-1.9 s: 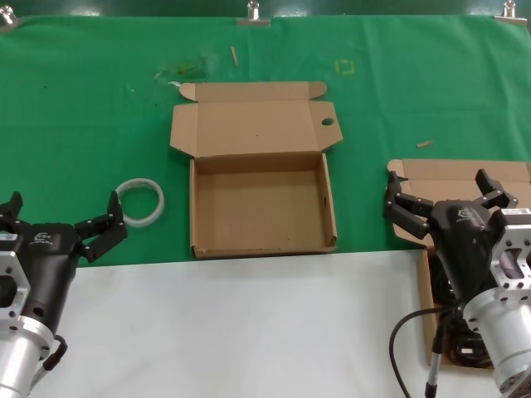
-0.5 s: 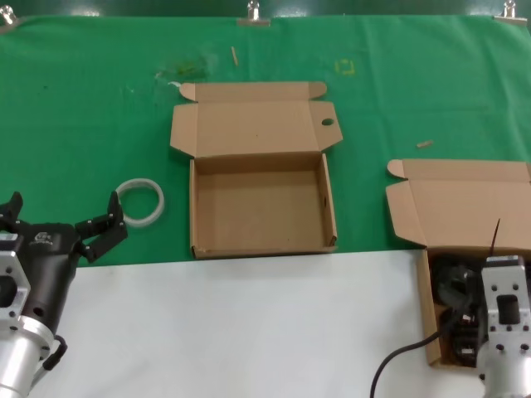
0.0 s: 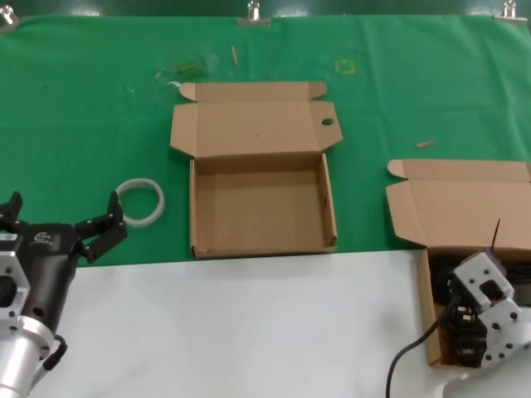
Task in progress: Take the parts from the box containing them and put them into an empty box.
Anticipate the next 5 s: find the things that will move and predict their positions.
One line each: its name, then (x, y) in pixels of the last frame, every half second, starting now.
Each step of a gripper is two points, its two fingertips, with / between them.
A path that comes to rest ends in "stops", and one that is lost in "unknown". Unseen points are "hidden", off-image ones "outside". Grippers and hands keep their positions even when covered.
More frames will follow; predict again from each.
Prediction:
bundled black power cord: (493, 270) (493, 270) (493, 270) (493, 270) (493, 270) (495, 271) (498, 263) (458, 219) (354, 181) (291, 190) (274, 191)
robot's right gripper: (494, 302)/outside (489, 311)/outside (503, 308)/outside (515, 311)/outside (515, 304)/outside (515, 301)/outside (523, 294)/outside (511, 238)/(518, 229) (364, 191)/(370, 182) (302, 204)/(307, 196) (290, 203)/(295, 195)

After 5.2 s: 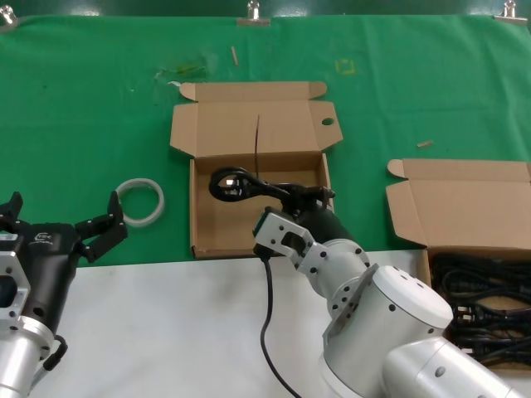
bundled black power cord: (270, 190) (272, 199) (275, 208) stops
robot's right gripper: (287, 202)/(292, 194) (293, 203)/(299, 195) (290, 208)/(304, 190) (286, 217)/(310, 183) (282, 219)/(327, 170) (294, 198)/(361, 156) (318, 178)/(396, 150) (348, 168)/(431, 153) (380, 169)/(465, 164) (397, 175)/(482, 174) (397, 175)/(482, 174)

